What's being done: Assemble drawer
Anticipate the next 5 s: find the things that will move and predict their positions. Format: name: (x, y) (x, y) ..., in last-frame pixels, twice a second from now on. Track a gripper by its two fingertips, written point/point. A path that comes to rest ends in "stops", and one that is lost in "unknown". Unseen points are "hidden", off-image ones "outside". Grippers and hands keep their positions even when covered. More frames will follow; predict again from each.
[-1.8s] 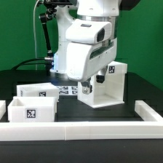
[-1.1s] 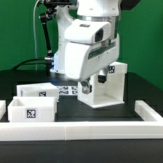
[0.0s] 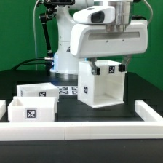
white drawer housing: (102, 84) (102, 84) (102, 84) (102, 84) (102, 84) (102, 84) (101, 84) (100, 83) (98, 86) (98, 90) (102, 94)
gripper: (98, 75)/(120, 72) (101, 62)/(122, 60) (103, 56)/(122, 55) (110, 59)/(127, 58) (112, 67)/(128, 65) (117, 67)/(123, 66) (120, 66)/(121, 66) (120, 66)/(121, 66) (117, 68)/(118, 68) (119, 72)/(120, 72) (125, 76)/(126, 75)

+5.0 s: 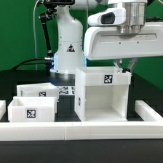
white drawer housing: (102, 94) (106, 96) (110, 97) (112, 96) (114, 95) (116, 95) (124, 96) (128, 98) (129, 99) (128, 99) (126, 99)
gripper: (125, 76)/(126, 75) (131, 78)/(133, 78) (134, 78)/(135, 78) (137, 79)/(138, 79) (134, 79)/(135, 79) (127, 80)/(128, 80) (126, 81)/(127, 81) (129, 84)/(129, 84) (130, 85)/(131, 85) (123, 82)/(130, 83) (105, 64)/(132, 62)

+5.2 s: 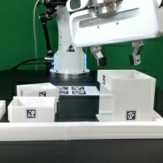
white drawer tray with knob: (32, 111) (32, 111) (32, 111) (32, 111) (32, 111) (32, 111) (32, 111) (32, 111) (32, 111) (32, 111) (33, 108)
gripper: (106, 65)/(133, 63) (99, 65)/(130, 62) (74, 69)/(104, 67) (61, 75)/(90, 73) (45, 83)/(73, 80) (40, 92)/(68, 91) (38, 97)/(65, 96) (37, 107)/(63, 106) (36, 112)/(62, 111) (44, 111)/(55, 111) (49, 111)/(51, 111)

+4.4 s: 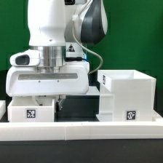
white drawer tray with knob: (32, 111) (33, 108) (33, 105) (34, 105) (45, 106) (51, 107) (57, 108) (60, 110) (69, 112) stops
gripper: (40, 112)/(57, 111) (49, 111)/(51, 111) (50, 108)/(52, 108) (50, 104)/(51, 104) (53, 104)/(54, 104) (52, 105)/(52, 104) (54, 104)/(54, 103) (56, 105)/(56, 105) (65, 107)/(65, 107) (65, 108)/(65, 107) (59, 108)/(59, 107)

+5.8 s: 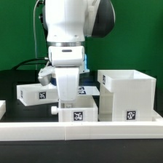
white drawer housing: (126, 99) (126, 99) (126, 99) (128, 99) (129, 99) (129, 99) (129, 99) (130, 99) (132, 99) stops
white drawer tray with knob: (77, 112) (83, 113) (89, 115) (91, 115) (92, 116) (93, 115) (94, 115) (95, 115) (100, 116) stops
gripper: (67, 108)/(67, 108) (73, 111)/(73, 111) (77, 113)/(76, 112) (79, 113)/(78, 113) (81, 113)/(81, 112) (80, 113)/(80, 112) (79, 113)/(79, 112) (82, 113)/(82, 112) (87, 113)/(87, 112) (89, 113)/(89, 112) (90, 114)/(89, 108)

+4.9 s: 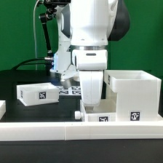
white drawer tray with knob: (101, 116) (101, 116) (101, 116) (101, 116) (102, 116) (103, 116) (106, 116) (116, 116) (122, 115) (126, 115) (127, 115)
gripper: (89, 114)/(88, 109) (88, 102)/(86, 94) (78, 94)/(77, 87) (61, 110)/(60, 101) (67, 117)/(64, 109) (72, 119)/(69, 110) (84, 119)/(80, 110) (98, 119)/(91, 110) (101, 120)/(94, 111) (106, 120)/(98, 112) (81, 116)/(77, 107)

